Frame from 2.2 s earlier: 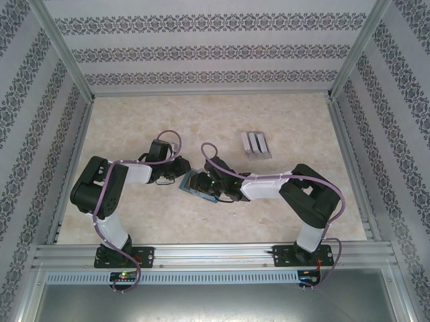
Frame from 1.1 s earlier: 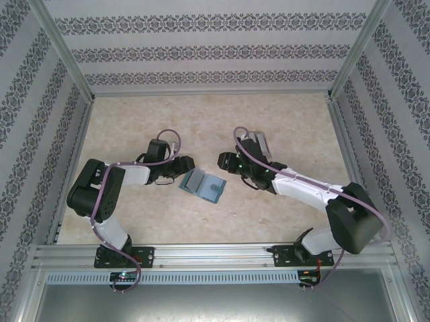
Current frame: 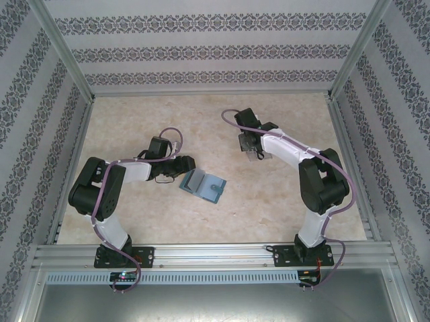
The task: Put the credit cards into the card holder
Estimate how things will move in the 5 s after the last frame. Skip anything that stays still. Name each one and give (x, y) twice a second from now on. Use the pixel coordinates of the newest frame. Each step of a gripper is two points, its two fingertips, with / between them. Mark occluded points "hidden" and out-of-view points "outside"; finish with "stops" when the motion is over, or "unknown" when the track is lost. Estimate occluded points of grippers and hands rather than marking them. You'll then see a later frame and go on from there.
red and white card: hidden hidden hidden hidden (219, 177) (208, 187) (206, 187) (205, 184) (203, 183) (201, 186) (200, 189)
robot's left gripper: (187, 170)/(195, 166) (187, 170)/(195, 167) (188, 170)/(196, 167) (186, 170)/(194, 166) (180, 172)/(188, 168) (182, 171)/(185, 169) (184, 171)/(187, 170) (185, 172)/(188, 170) (186, 172)/(189, 170) (185, 181)/(189, 178) (183, 188)/(185, 187)
robot's right gripper: (248, 143)/(261, 141) (252, 140)/(263, 136) (255, 138)/(255, 138) (252, 136)/(252, 136) (222, 177)/(222, 177) (212, 183)/(212, 184) (215, 186)/(215, 186) (211, 185)/(211, 185) (209, 182)/(210, 184) (209, 184)/(209, 185) (207, 187)/(207, 188)

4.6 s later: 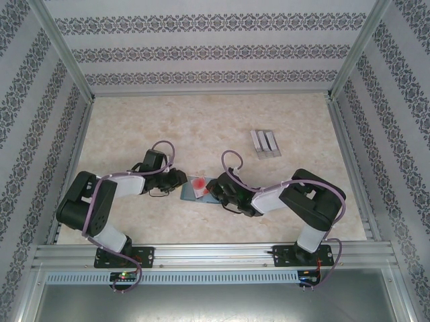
robot's left gripper: (184, 183)/(188, 181) (183, 188)/(185, 187) (185, 188)/(185, 188) (185, 188)/(186, 188) (186, 188)/(186, 188) (186, 188)/(186, 188) (186, 188)/(187, 188) (185, 188)/(188, 186) (177, 185)/(183, 183) (173, 181)/(181, 180) (171, 180)/(179, 179)
robot's right gripper: (208, 186)/(208, 186) (207, 187)/(207, 188) (209, 187)/(209, 187) (209, 188)/(209, 188) (209, 187)/(209, 187) (206, 190)/(207, 190) (204, 193)/(204, 193) (201, 193)/(202, 193) (204, 192)/(210, 194) (212, 199)/(220, 202) (209, 200)/(217, 203)

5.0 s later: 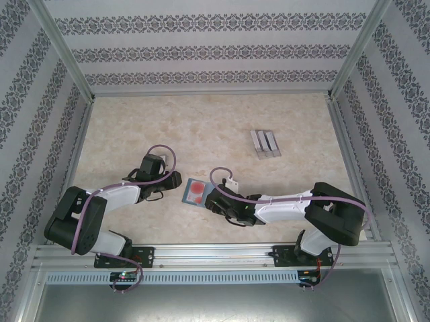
red and white card: (196, 192) (196, 193) (193, 188) (190, 184) (191, 182) stops
robot's left gripper: (171, 180)/(179, 179) (170, 180)/(178, 178) (170, 180)/(178, 178) (170, 180)/(178, 178) (170, 180)/(178, 178) (169, 180)/(179, 178) (169, 180)/(179, 178) (169, 180)/(179, 178) (169, 180)/(179, 178) (167, 179)/(179, 176) (162, 180)/(175, 175)
robot's right gripper: (209, 200)/(217, 203) (209, 201)/(219, 204) (201, 198)/(207, 200) (191, 189)/(197, 191) (196, 181)/(203, 182) (204, 197)/(213, 201) (203, 194)/(211, 197) (209, 189)/(217, 193) (205, 185)/(212, 189) (197, 178)/(204, 181) (192, 168)/(199, 172)

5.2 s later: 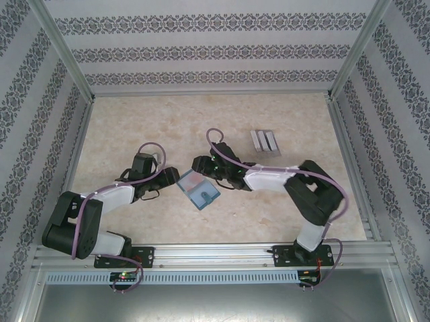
robot's right gripper: (194, 165)/(202, 168) (201, 202)/(213, 198) (228, 188)/(241, 187) (235, 158)/(251, 157) (252, 139)/(268, 135) (254, 141)/(269, 136) (261, 139)/(275, 134) (264, 140)/(275, 135) (265, 141)/(278, 136) (268, 135)/(280, 130) (264, 140)/(275, 136)

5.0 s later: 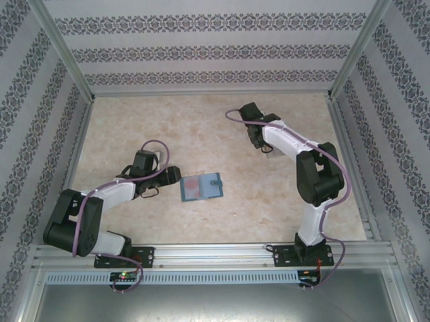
robot's right gripper: (264, 140)/(275, 136) (261, 139)/(273, 140) (251, 139)/(261, 140) (252, 139)/(258, 141) (261, 137)/(269, 138) (260, 141)/(272, 141) (264, 140)/(276, 139) (261, 140)/(274, 141) (263, 141)/(276, 141) (270, 142)/(283, 142) (273, 141)/(285, 140)

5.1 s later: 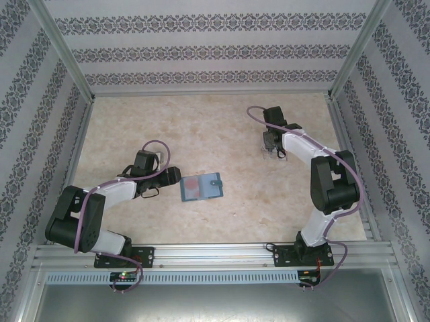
blue card: hidden hidden hidden hidden hidden hidden (213, 181) (209, 186) (206, 185) (203, 184) (201, 182)
robot's left gripper: (165, 179)/(179, 175) (165, 178)/(179, 175) (165, 178)/(179, 175) (165, 178)/(179, 175) (165, 178)/(180, 174) (165, 178)/(180, 174) (165, 180)/(178, 178) (170, 181)/(178, 180) (174, 181)/(179, 180) stops
robot's right gripper: (273, 141)/(285, 140) (276, 142)/(281, 141) (276, 141)/(280, 141) (278, 141)/(278, 141) (273, 135)/(274, 135) (241, 159)/(241, 159) (217, 178)/(217, 178) (214, 183)/(214, 183) (212, 182)/(212, 182) (208, 181)/(208, 181) (207, 180)/(207, 180)

